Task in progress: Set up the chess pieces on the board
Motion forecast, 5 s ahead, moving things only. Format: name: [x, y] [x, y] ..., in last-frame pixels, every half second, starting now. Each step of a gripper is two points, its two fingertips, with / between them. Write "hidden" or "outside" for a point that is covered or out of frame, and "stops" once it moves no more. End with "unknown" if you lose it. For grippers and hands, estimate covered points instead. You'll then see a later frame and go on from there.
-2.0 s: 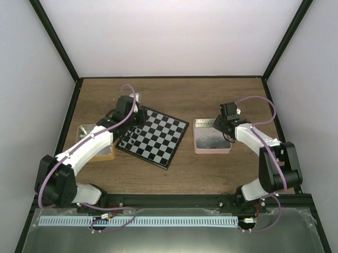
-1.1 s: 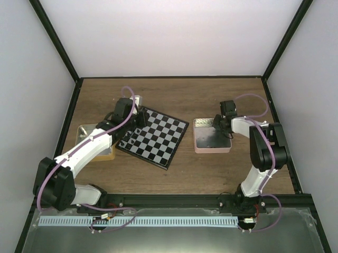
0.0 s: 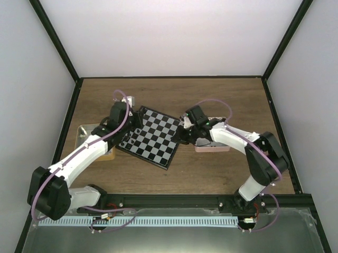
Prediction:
black chess piece: [172, 140] [163, 147] [161, 146] hidden hidden hidden hidden hidden hidden hidden hidden
left gripper: [141, 125]/[144, 111] [140, 125]/[144, 110] [148, 129]/[151, 121] [155, 145]/[159, 138] [158, 151]/[163, 147] [158, 148]/[163, 146] [159, 147]/[162, 146] [153, 136]/[157, 135] [144, 129]/[147, 128] [138, 127]/[142, 127] [138, 125]/[141, 122]
right gripper: [172, 138]/[173, 141] [163, 145]/[164, 148] [165, 138]/[168, 142] [177, 132]/[181, 136] [184, 129]/[187, 134] [186, 130]/[190, 134] [186, 130]/[190, 134] [187, 132]/[191, 136] [187, 133]/[192, 137] [187, 133]/[192, 138] [194, 132]/[199, 136]

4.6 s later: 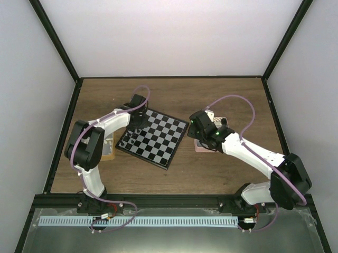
left gripper: [137, 127]/[141, 127] [138, 124]/[142, 120] [139, 122]/[142, 113] [140, 121]/[144, 110] [140, 121]/[144, 110] [140, 121]/[144, 110] [140, 121]/[144, 110] [137, 119]/[140, 107] [129, 115]/[129, 99] [126, 113]/[125, 97] [125, 113]/[123, 97]
right gripper: [187, 133]/[192, 138] [197, 132]/[202, 136] [206, 130]/[211, 135] [211, 126]/[217, 130] [212, 123]/[216, 125] [210, 122]/[213, 125] [207, 122]/[209, 125] [193, 124]/[195, 126] [159, 129]/[161, 131] [146, 128]/[148, 130] [141, 125]/[144, 126]

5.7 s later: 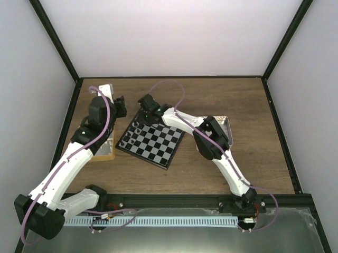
left gripper: [125, 113]/[123, 97] [126, 115]/[124, 98] [126, 115]/[125, 99] [126, 115]/[125, 99] [127, 116]/[125, 99] [127, 116]/[126, 100] [127, 116]/[126, 100] [127, 116]/[126, 100] [132, 123]/[133, 108] [138, 134]/[143, 122] [146, 136]/[149, 127]
right gripper: [139, 122]/[142, 123] [140, 123]/[142, 124] [144, 124]/[146, 126] [145, 120]/[148, 122] [144, 117]/[147, 120] [143, 115]/[145, 117] [140, 115]/[143, 117] [142, 117]/[144, 119] [148, 123]/[150, 125] [156, 126]/[158, 128] [155, 125]/[157, 128]

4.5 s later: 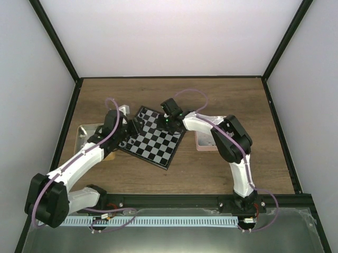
black chess piece: hidden [155, 127] [152, 129] hidden hidden hidden hidden hidden hidden [143, 122] [143, 122]
left gripper: [138, 134]/[144, 123] [147, 137]/[149, 128] [148, 133]/[149, 129] [146, 130]/[147, 127] [143, 127]/[145, 125] [141, 125]/[144, 124] [142, 124]/[145, 124] [142, 124]/[146, 123] [142, 123]/[147, 123] [139, 117]/[145, 115] [139, 120]/[144, 115]
right gripper: [157, 126]/[159, 128] [155, 125]/[156, 128] [152, 128]/[154, 130] [161, 126]/[163, 130] [170, 124]/[172, 129] [177, 124]/[180, 130] [177, 124]/[180, 129] [177, 123]/[180, 129] [178, 122]/[181, 128] [193, 116]/[196, 120] [200, 111]/[204, 115]

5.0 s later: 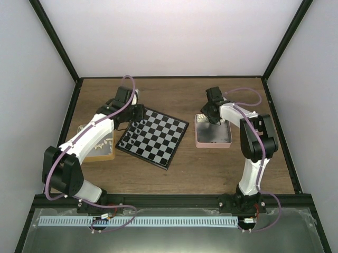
pink metal tin: [213, 131] [216, 132] [217, 135] [216, 137] [216, 137] [216, 137] [218, 136] stops
right gripper: [201, 110]/[204, 115] [201, 117]/[204, 121] [198, 126]/[202, 130] [193, 136]/[196, 140] [206, 129]/[210, 133] [208, 127]/[212, 131] [209, 119]/[213, 124] [208, 115]/[211, 120] [209, 119]/[213, 123] [218, 124]/[222, 129] [221, 127]/[225, 131]

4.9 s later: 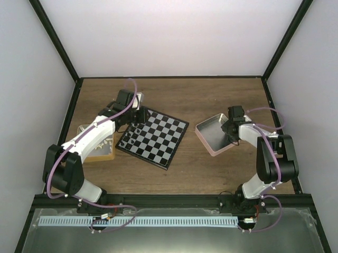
left gripper: [145, 123]/[149, 115] [145, 123]/[149, 115] [145, 123]/[149, 115] [145, 123]/[149, 115] [145, 123]/[150, 114] [146, 123]/[150, 114] [156, 136]/[160, 128] [162, 146]/[167, 140] [162, 148]/[167, 144] [164, 147]/[167, 144] [164, 139]/[167, 137]
right gripper: [221, 127]/[225, 132] [220, 126]/[224, 130] [220, 125]/[223, 128] [205, 126]/[207, 129] [187, 131]/[189, 134] [165, 143]/[167, 146] [172, 136]/[175, 140] [181, 132]/[185, 137] [187, 134]/[192, 139] stops

